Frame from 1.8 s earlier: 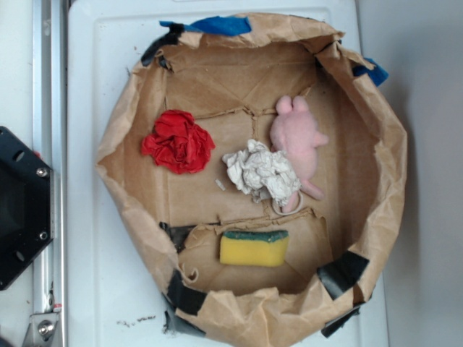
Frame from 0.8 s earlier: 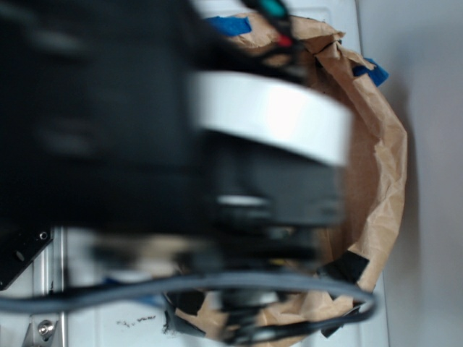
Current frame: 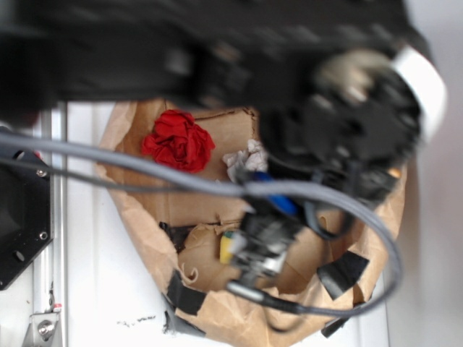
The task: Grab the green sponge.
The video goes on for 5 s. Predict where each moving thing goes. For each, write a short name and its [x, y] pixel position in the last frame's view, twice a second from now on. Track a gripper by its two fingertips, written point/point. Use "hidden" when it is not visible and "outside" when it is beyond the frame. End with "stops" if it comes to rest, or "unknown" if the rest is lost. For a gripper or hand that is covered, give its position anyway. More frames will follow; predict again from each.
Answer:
robot's right gripper: [300, 149]/[270, 234] [280, 139]/[251, 217] [277, 142]/[247, 216] [257, 149]/[232, 223] [241, 156]/[228, 231] [262, 154]/[261, 223] [255, 157]/[253, 226] [246, 161]/[239, 232] [247, 161]/[239, 232] [233, 168]/[221, 245] [242, 168]/[236, 245]

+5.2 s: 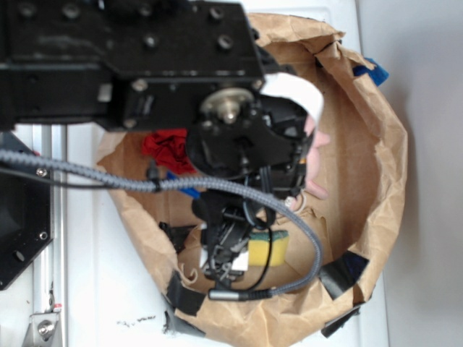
green and yellow sponge: [254, 248] [254, 248] [254, 248] [254, 248] [254, 248] [254, 248] [254, 248] [256, 248] [262, 247] [268, 246] [268, 228]
crumpled white paper: [263, 172] [263, 172] [263, 172] [264, 174] [265, 176] hidden [284, 194] [290, 200] [297, 202] [304, 202] [300, 204]
pink plush bunny: [297, 148] [297, 148] [297, 148] [297, 148] [297, 148] [299, 148] [304, 149] [304, 150] [306, 150] stops
robot's right gripper: [239, 171]/[235, 249] [232, 179]/[230, 251] [239, 174]/[238, 243] [237, 181]/[233, 248] [226, 185]/[220, 254] [228, 202]/[220, 269] [247, 208]/[235, 274] [255, 213]/[243, 277] [269, 217]/[259, 278] [272, 228]/[266, 271] [266, 206]/[261, 250]

